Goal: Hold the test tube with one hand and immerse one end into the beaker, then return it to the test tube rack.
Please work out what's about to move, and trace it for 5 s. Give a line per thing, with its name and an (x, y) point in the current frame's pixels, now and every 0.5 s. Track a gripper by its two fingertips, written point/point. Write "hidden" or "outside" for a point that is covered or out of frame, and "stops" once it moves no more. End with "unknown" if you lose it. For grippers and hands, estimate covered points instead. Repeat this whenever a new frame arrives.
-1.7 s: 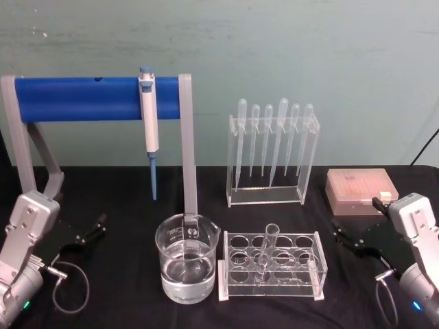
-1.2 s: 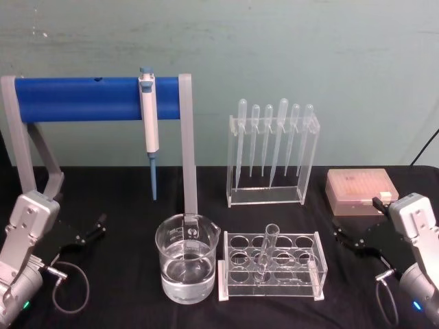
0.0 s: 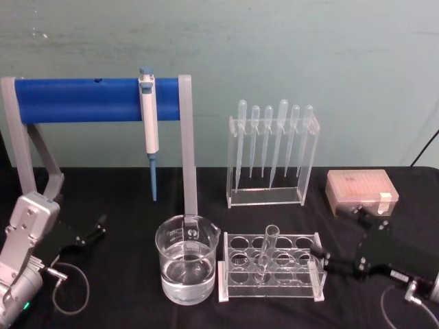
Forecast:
clear glass test tube: (266, 252) (266, 252) (266, 252) (266, 252) (268, 251) (270, 248) (271, 235) (268, 208) (247, 175) (214, 167) (195, 196)
robot's right gripper: (313, 250)/(336, 212) (282, 275)/(298, 230) (258, 261)/(272, 218) (251, 260)/(266, 217) (253, 250)/(262, 224) (258, 242)/(261, 232) (261, 225)/(265, 215) (258, 191)/(261, 182) (237, 151)/(241, 142) (188, 141)/(191, 132) (176, 182)/(179, 171)

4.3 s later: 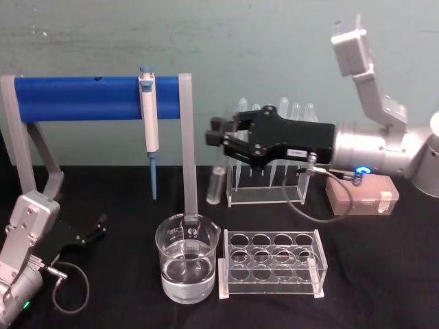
clear glass test tube: (222, 155) (203, 184) (191, 209) (192, 225) (192, 232) (191, 236) stops
robot's right gripper: (208, 136)/(211, 127) (180, 165)/(183, 155) (174, 198)/(177, 188) (177, 216)/(180, 205) (179, 223)/(182, 213) (177, 227)/(180, 217) stops

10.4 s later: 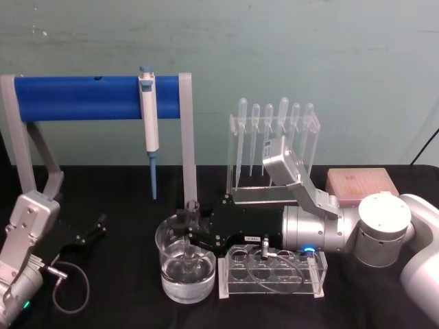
clear glass test tube: (191, 238) (191, 238) (191, 238) (191, 238) (191, 238) (191, 238) (189, 232) (187, 222) (195, 198) (206, 180) (236, 192)
robot's right gripper: (176, 228)/(179, 218) (176, 228)/(179, 218) (176, 228)/(179, 218) (176, 228)/(179, 218) (176, 228)/(179, 218) (176, 228)/(179, 218) (175, 229)/(178, 218) (171, 212)/(174, 201) (179, 184)/(182, 173) (193, 167)/(196, 155) (220, 178)/(224, 166)

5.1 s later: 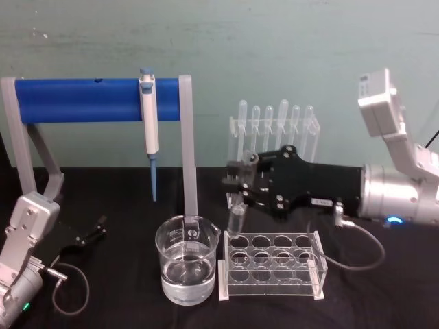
clear glass test tube: (242, 195) (264, 209) (275, 219) (274, 223) (271, 228) (269, 237) (268, 243) (268, 245) (268, 247) (267, 250) (266, 253)
robot's right gripper: (227, 183)/(231, 171) (251, 198)/(255, 186) (262, 206)/(266, 196) (262, 211)/(266, 201) (261, 218)/(265, 207) (257, 226)/(260, 216) (255, 235)/(259, 225) (256, 237)/(260, 227) (256, 237)/(260, 227) (254, 240)/(260, 223) (250, 251)/(264, 213)

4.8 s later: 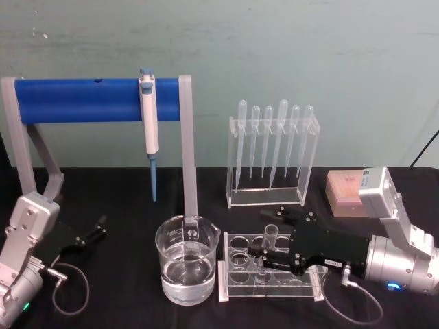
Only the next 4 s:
robot's right gripper: (251, 247)/(262, 217) (247, 249)/(264, 205) (246, 219)/(267, 173) (285, 179)/(321, 148) (287, 198)/(324, 175) (284, 202)/(320, 181) stops

